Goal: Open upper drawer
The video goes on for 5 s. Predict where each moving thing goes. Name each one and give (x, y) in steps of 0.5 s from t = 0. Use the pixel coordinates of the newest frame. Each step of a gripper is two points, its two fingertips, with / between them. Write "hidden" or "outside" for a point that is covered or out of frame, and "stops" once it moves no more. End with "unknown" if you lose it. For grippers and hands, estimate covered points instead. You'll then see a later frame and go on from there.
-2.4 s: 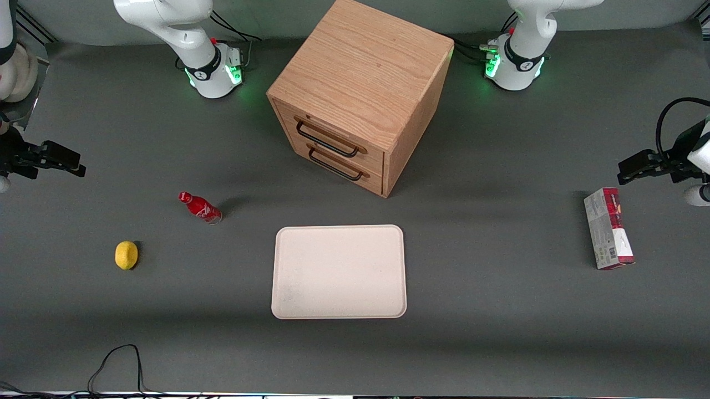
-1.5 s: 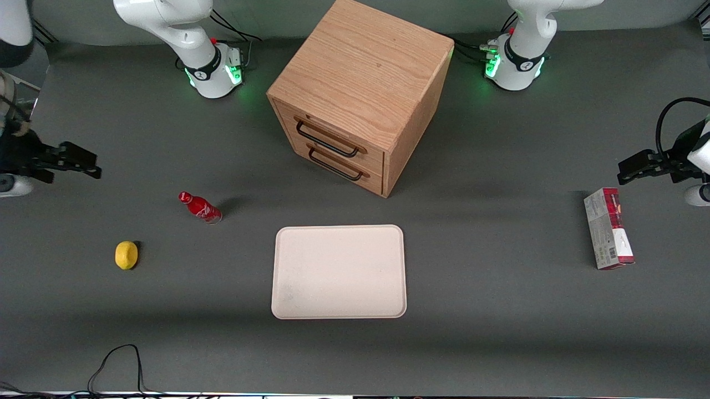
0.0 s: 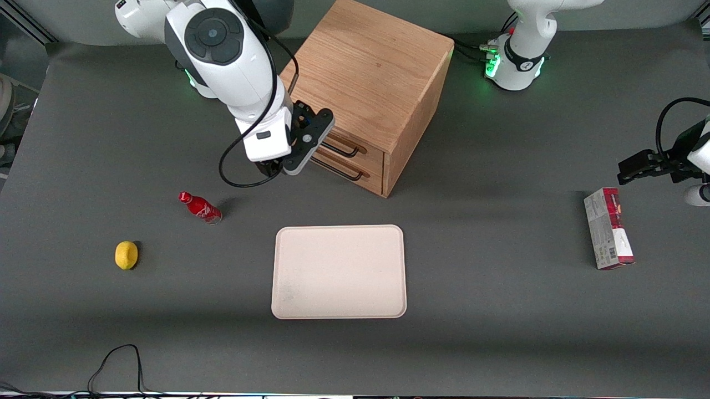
wooden upper drawer with black handle: (351, 98) (351, 98) (351, 98) (351, 98) (351, 98) (351, 98) (351, 98) (351, 98) (351, 98) (348, 102) (342, 113)
gripper: (284, 171)/(309, 138) (294, 166)/(314, 131) (305, 168)/(322, 135) (307, 171)/(323, 139) (308, 174)/(324, 143) (308, 174)/(324, 143) (308, 173)/(323, 141) (309, 175)/(323, 143) (311, 178)/(325, 148) (307, 187)/(322, 156) (299, 197)/(315, 167)

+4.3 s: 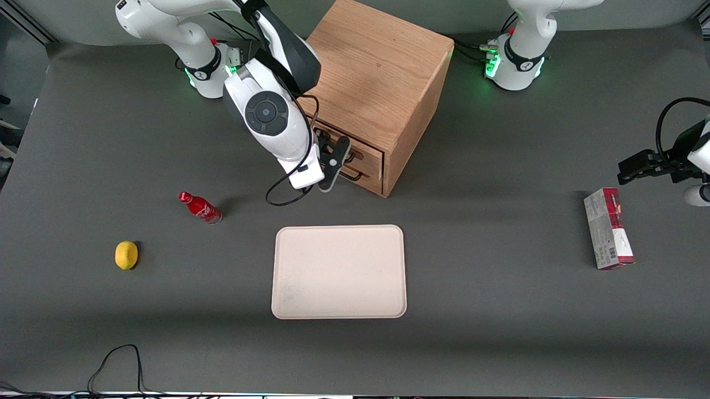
wooden upper drawer with black handle: (351, 98) (344, 109) (338, 120) (333, 129) (327, 139) (319, 153) (312, 164) (306, 174) (303, 179) stops
gripper: (310, 183)/(324, 152) (300, 195)/(316, 165) (290, 206)/(308, 176) (290, 210)/(307, 180) (278, 224)/(297, 193) (267, 237)/(288, 207) (251, 251)/(273, 221) (243, 260)/(266, 230) (240, 266)/(262, 235) (231, 264)/(255, 231) (196, 260)/(227, 226)

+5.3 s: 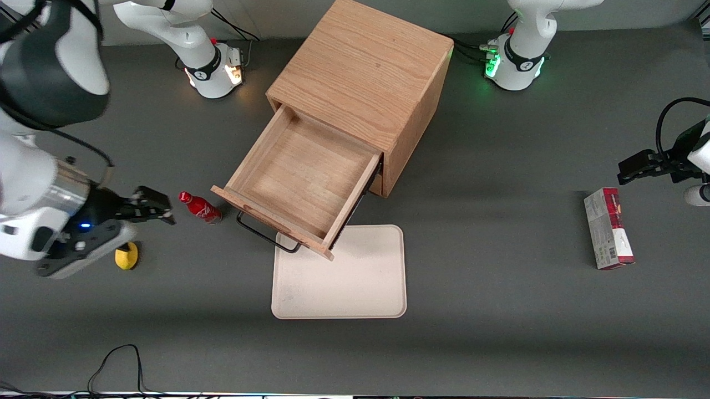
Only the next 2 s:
gripper: (131, 247)/(172, 222) (66, 228)/(111, 217) (33, 197)/(75, 192) (35, 183)/(80, 180) (38, 187)/(82, 184)

